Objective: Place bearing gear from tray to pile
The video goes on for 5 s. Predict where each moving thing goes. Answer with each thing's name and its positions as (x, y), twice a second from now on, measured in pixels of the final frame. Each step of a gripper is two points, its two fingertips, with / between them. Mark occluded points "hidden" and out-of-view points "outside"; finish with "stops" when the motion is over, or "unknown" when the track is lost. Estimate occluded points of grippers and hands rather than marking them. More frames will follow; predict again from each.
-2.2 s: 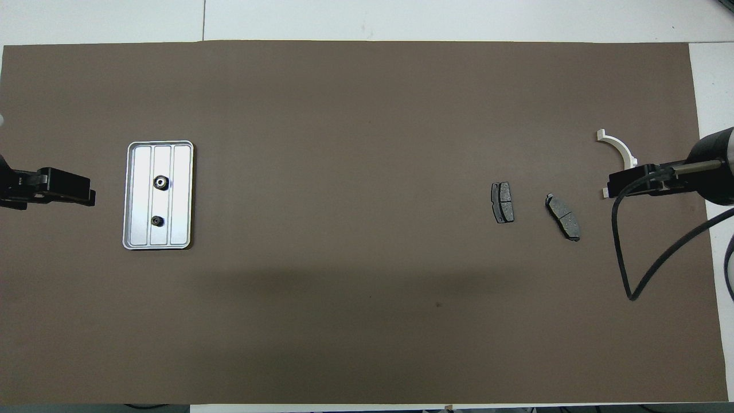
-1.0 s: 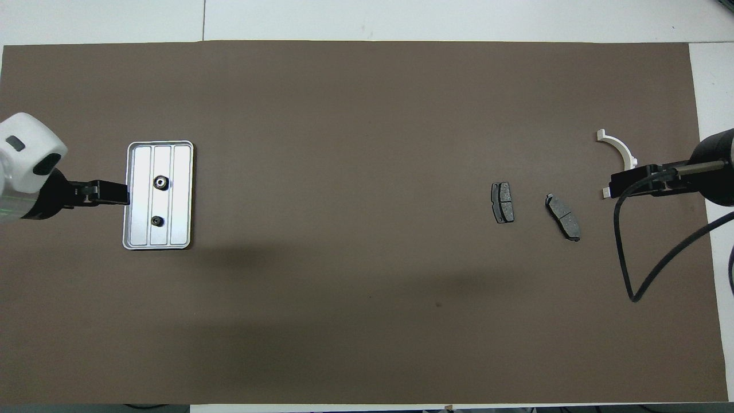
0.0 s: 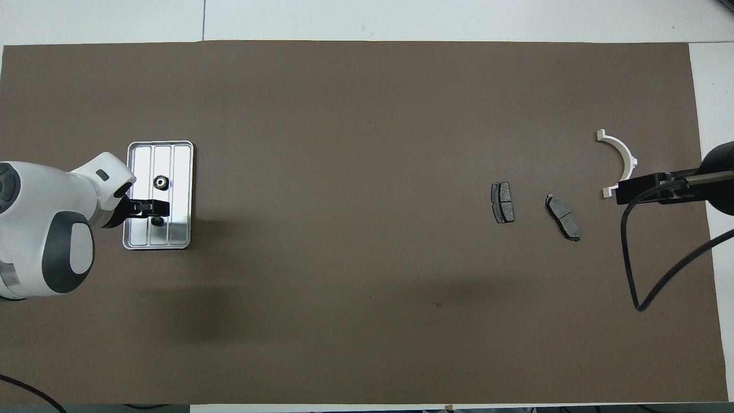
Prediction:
robot's left gripper: (161, 211)/(123, 213) (164, 220)/(127, 222) (168, 222)/(130, 223) (173, 221)/(136, 222) (163, 218)/(146, 218) (153, 194)/(142, 194) (295, 187)/(285, 191) (345, 197)/(336, 201) (345, 202)/(336, 206) (324, 183)/(293, 197) (139, 166)/(88, 174)
robot's right gripper: (679, 189)/(614, 193) (629, 186)/(573, 190) (586, 173)/(539, 176) (565, 172)/(519, 174) (564, 172)/(518, 174) (564, 171)/(518, 173) (565, 171)/(519, 173) (566, 171)/(520, 172) (566, 170)/(520, 172) (566, 171)/(520, 172) (545, 176)/(500, 173)

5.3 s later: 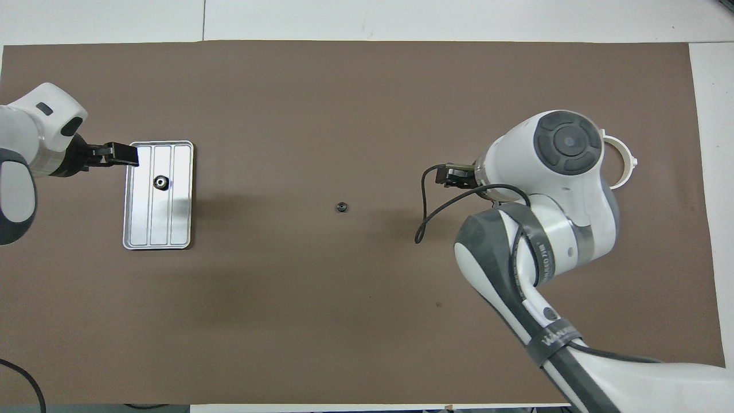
larger black bearing gear with silver centre: (161, 182) (161, 182) (161, 182) (161, 182) (161, 182) (161, 182) (154, 173) (138, 146) (255, 154) hidden hidden
robot's left gripper: (136, 157)/(90, 162) (156, 158)/(114, 161) (168, 180)/(128, 184) (173, 181)/(133, 184) (174, 180)/(136, 183) (170, 180)/(145, 182) (165, 178)/(151, 179) (132, 149)/(114, 152) (287, 172)/(270, 178) (357, 201)/(342, 206) (359, 205)/(345, 211)
robot's right gripper: (478, 194)/(434, 184) (403, 210)/(362, 195) (369, 209)/(334, 190) (361, 209)/(327, 190) (357, 214)/(325, 197) (349, 210)/(334, 202) (347, 208)/(338, 204) (394, 179)/(384, 175) (547, 124)/(534, 126) (583, 124)/(572, 126) (570, 128)/(560, 130)

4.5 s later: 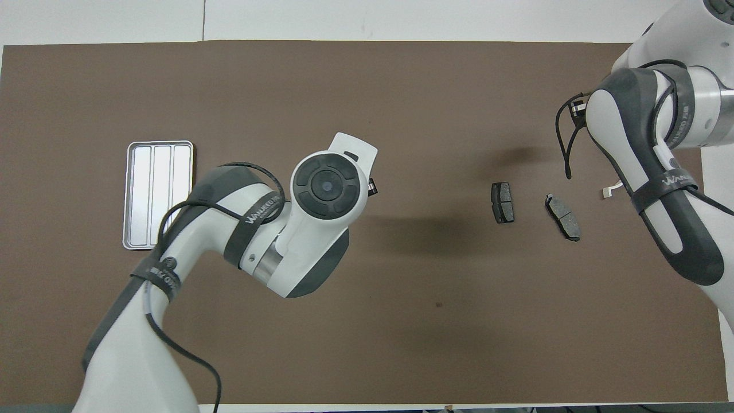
robot's left gripper: (357, 201)/(343, 207) (359, 206)/(345, 211) (362, 208)/(341, 216) (335, 163)/(291, 182) (48, 124)/outside outside (9, 184)/outside (23, 186)/outside (33, 192)/outside (51, 196)/outside (72, 191)/(5, 191)
robot's right gripper: (581, 124)/(571, 126) (569, 128)/(559, 130) (570, 128)/(556, 131) (574, 120)/(532, 129) (459, 167)/(413, 155) (385, 200)/(346, 181) (366, 209)/(332, 190) (371, 219)/(338, 201) (361, 219)/(340, 208) (357, 216)/(344, 209) (416, 176)/(401, 172)

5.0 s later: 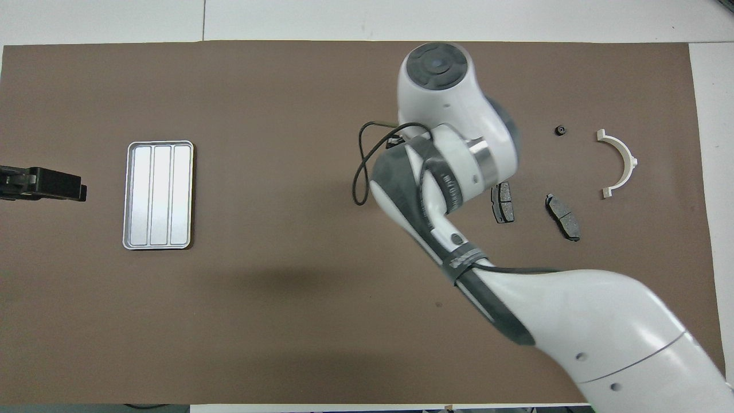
robot's right gripper: (429, 168)/(414, 165) (532, 131)/(516, 132) (537, 135)/(523, 137) (536, 135)/(519, 137) (551, 127)/(512, 132) (554, 124)/(514, 129) (599, 135)/(551, 142) (670, 182)/(606, 190) (691, 207)/(623, 215) (687, 208)/(619, 217) (685, 208)/(617, 217)

